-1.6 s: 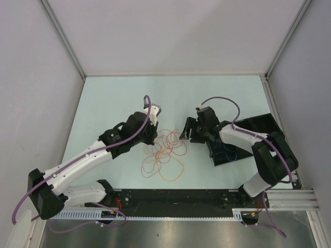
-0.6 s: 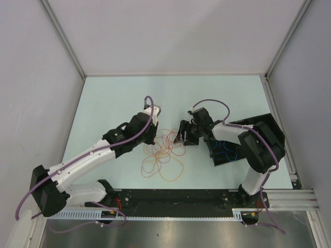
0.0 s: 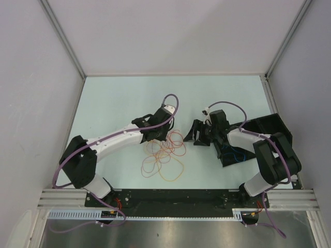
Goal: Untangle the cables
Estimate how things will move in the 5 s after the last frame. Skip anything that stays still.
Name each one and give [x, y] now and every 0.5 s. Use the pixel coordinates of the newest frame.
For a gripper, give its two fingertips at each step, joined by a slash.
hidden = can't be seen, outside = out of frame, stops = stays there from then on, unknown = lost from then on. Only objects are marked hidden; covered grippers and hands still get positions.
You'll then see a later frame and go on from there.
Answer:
red-orange cable: [174, 143] [173, 143] [172, 144] [173, 140] [178, 127] [204, 114] [239, 107] [267, 112] [275, 121] [269, 127] [268, 129]
robot's left gripper: [163, 135]/[163, 135] [162, 136]/[162, 136] [161, 137]/[161, 137] [151, 133]/[166, 139] [130, 128]/[148, 133] [127, 132]/[145, 137] [129, 131]/[147, 137] [130, 132]/[147, 138] stops
robot's right gripper: [184, 140]/[193, 144] [179, 141]/[185, 143] [179, 143]/[180, 143] [181, 141]/[181, 141] [187, 123]/[187, 123] [208, 110]/[208, 110] [246, 108]/[246, 108] [281, 113]/[281, 113] [285, 120]/[285, 120] [278, 127]/[278, 127] [276, 133]/[276, 133]

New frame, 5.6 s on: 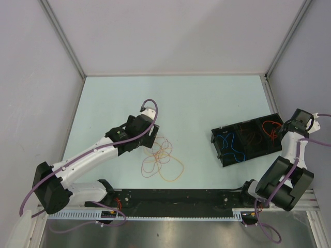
pink cable: [157, 157] [157, 157] [157, 157] [157, 157] [157, 157] [157, 157] [157, 157] [157, 157] [162, 150] [169, 142] [169, 144]
robot's left gripper: [133, 132]/[150, 139] [133, 132]/[150, 139] [133, 132]/[150, 139] [133, 132]/[149, 138] [134, 133]/[150, 138] [150, 144]/[163, 148] [157, 147]/[167, 152] [164, 147]/[164, 147] [156, 88]/[156, 88] [158, 135]/[158, 135] [162, 139]/[162, 139]
robot's right gripper: [280, 136]/[280, 136] [272, 138]/[272, 138] [270, 124]/[280, 139] [237, 103]/[249, 113] [190, 124]/[205, 126] [189, 131]/[205, 132] [191, 135]/[207, 135] [193, 136]/[209, 136] [193, 133]/[210, 134] [194, 131]/[209, 131] [179, 130]/[191, 133]

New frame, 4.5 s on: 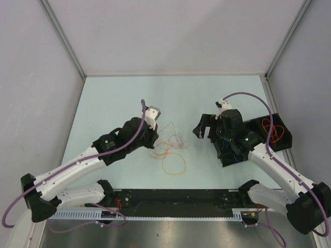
pink cable: [170, 142] [169, 144] [169, 145] [171, 140] [174, 127] [192, 95] [195, 88] [202, 86] [215, 88] [218, 90] [220, 92]
yellow cable: [168, 157] [168, 157] [168, 157] [168, 157] [169, 156] [178, 137] [181, 130] stops
robot's left gripper: [158, 135]/[158, 135] [162, 139]/[162, 139] [164, 139]/[164, 139] [158, 136]/[173, 143] [167, 111]/[170, 120] [163, 104]/[152, 116] [161, 100]/[147, 114] [161, 100]/[152, 112] [174, 125]/[190, 130] [178, 131]/[193, 137] [192, 123]/[192, 123]
robot's right gripper: [194, 131]/[209, 131] [179, 130]/[191, 133] [165, 132]/[170, 135] [169, 127]/[169, 127] [186, 88]/[186, 88] [204, 48]/[204, 48] [207, 38]/[207, 38] [220, 34]/[220, 34] [241, 41]/[241, 41] [244, 50]/[244, 50] [250, 50]/[250, 50]

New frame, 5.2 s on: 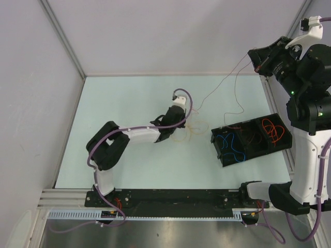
pink cable: [221, 93] [223, 92] [221, 95] [224, 93] [221, 94] [218, 95] [223, 95] [221, 98] [222, 100] stops
yellow cable: [183, 130] [183, 130] [183, 130] [184, 128] [172, 127] [160, 126] [154, 126] stops
robot's left gripper: [182, 117]/[182, 117] [150, 110]/[161, 110] [176, 118]/[187, 124] [187, 115]/[197, 121] [188, 123]/[188, 123] [160, 120]/[160, 120] [148, 119]/[148, 119] [144, 115]/[159, 116] [178, 115]/[191, 123] [191, 120]/[201, 129] [200, 126]/[200, 126]
robot's right gripper: [251, 51]/[251, 51] [254, 54]/[254, 54] [252, 55]/[252, 55] [250, 57]/[250, 57] [249, 57]/[249, 57] [250, 58]/[250, 58] [277, 50]/[277, 50] [257, 61]/[257, 61] [248, 61]/[248, 61] stops

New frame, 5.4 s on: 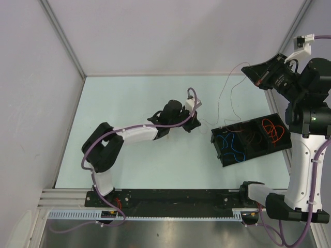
pink cable: [224, 103] [227, 104] [232, 116] [235, 128] [236, 135] [236, 140] [233, 144] [231, 148] stops
robot's left gripper: [201, 124]/[201, 124] [222, 107]/[222, 107] [232, 116]/[232, 116] [239, 126]/[239, 126] [241, 128]/[241, 128] [231, 132]/[231, 132] [222, 133]/[225, 136] [212, 128]/[218, 132] [200, 126]/[207, 130] [171, 129]/[181, 135] [158, 136]/[170, 141]
robot's right gripper: [244, 68]/[244, 68] [248, 70]/[248, 70] [248, 88]/[248, 88] [244, 99]/[244, 99] [242, 110]/[242, 110] [232, 117]/[232, 117] [229, 124]/[229, 124] [229, 129]/[229, 129] [228, 135]/[228, 135] [226, 132]/[226, 133] [228, 125]/[232, 127]

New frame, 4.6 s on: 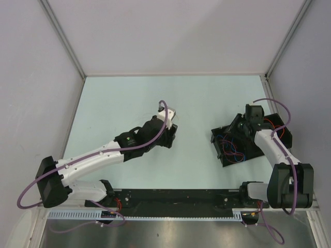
pink cable: [231, 149] [230, 148] [228, 145] [222, 139] [219, 136] stops
black compartment tray: [251, 139] [251, 139] [250, 138] [247, 134] stops
blue cable: [231, 148] [231, 148] [229, 146] [225, 141] [221, 137] stops
robot's left gripper: [164, 131]/[174, 136] [158, 136]/[170, 141] [156, 137]/[168, 142] [156, 138]/[168, 143] [151, 135]/[166, 139] [150, 125]/[164, 127] [156, 116]/[166, 118] [157, 120]/[163, 121] [160, 120]/[160, 120] [162, 103]/[162, 103] [161, 107]/[170, 109]
robot's right gripper: [225, 131]/[227, 133] [228, 127]/[229, 128] [220, 132]/[220, 132] [212, 121]/[212, 121] [212, 120]/[217, 122] [212, 119]/[218, 121] [213, 128]/[220, 130] [212, 133]/[219, 135] [212, 133]/[218, 134] [209, 128]/[214, 130] [201, 127]/[207, 129]

